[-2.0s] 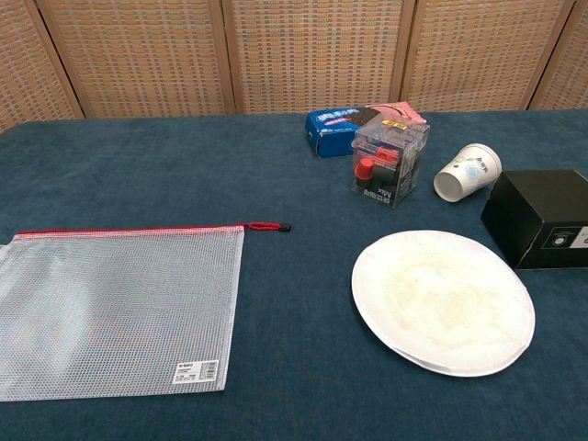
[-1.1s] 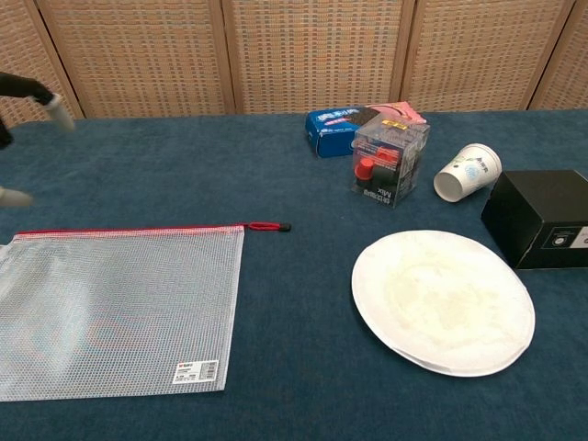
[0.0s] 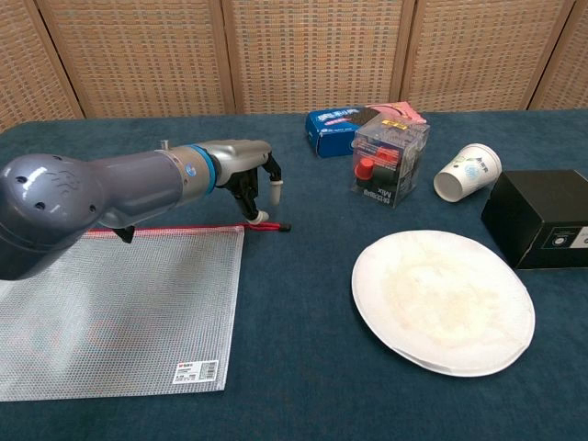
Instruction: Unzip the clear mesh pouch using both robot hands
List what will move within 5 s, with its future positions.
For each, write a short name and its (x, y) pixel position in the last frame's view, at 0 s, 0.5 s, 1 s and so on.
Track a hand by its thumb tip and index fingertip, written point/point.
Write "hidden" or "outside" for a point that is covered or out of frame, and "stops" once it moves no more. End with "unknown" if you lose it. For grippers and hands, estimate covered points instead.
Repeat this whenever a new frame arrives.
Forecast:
clear mesh pouch with red zipper: (108, 311) (108, 311) (108, 311) (108, 311) (109, 311) (116, 309) (138, 300) (168, 287) (180, 287) (185, 291) (187, 294)
left robot hand: (266, 217)/(276, 202) (269, 229)/(277, 217) (270, 233)/(275, 224) (268, 232)/(271, 224) (266, 219)/(268, 213) (260, 183)/(263, 178) (254, 138)/(256, 132) (269, 110)/(272, 102) (281, 108)/(284, 99) (293, 114)/(295, 105) (298, 118)/(299, 110)
right robot hand: outside outside outside outside outside outside outside (411, 217)/(375, 170) (326, 213)/(312, 178) (290, 203)/(292, 182) (279, 196)/(289, 178)

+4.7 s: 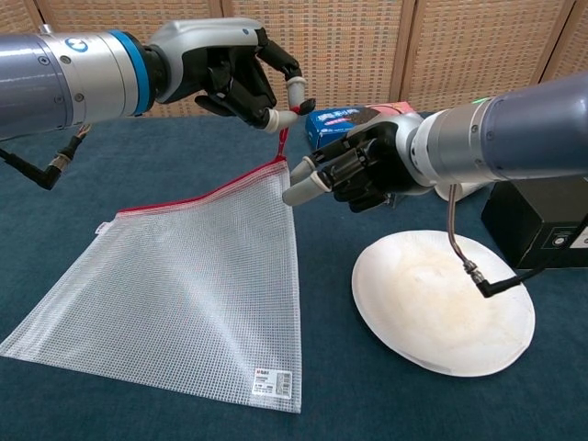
clear mesh pouch with red zipper: (186, 293) (188, 295) (191, 293) (200, 285) (208, 278) (214, 273) (234, 268) (251, 256) (281, 224) (311, 189) (342, 165)
left robot hand: (296, 116)/(297, 107) (299, 120)/(301, 112) (300, 121)/(302, 113) (299, 123)/(300, 115) (289, 124)/(290, 116) (274, 123)/(275, 115) (258, 125)/(259, 118) (248, 133)/(250, 125) (217, 138)/(217, 130) (178, 137)/(178, 130) (150, 130)/(149, 123)
right robot hand: (285, 198)/(291, 180) (274, 194)/(287, 176) (277, 187)/(286, 176) (284, 180)/(290, 173) (288, 170)/(294, 165) (291, 159)/(297, 155) (293, 140)/(301, 137) (296, 113)/(304, 111) (326, 77)/(333, 76) (377, 51)/(385, 51) (431, 40)/(439, 40)

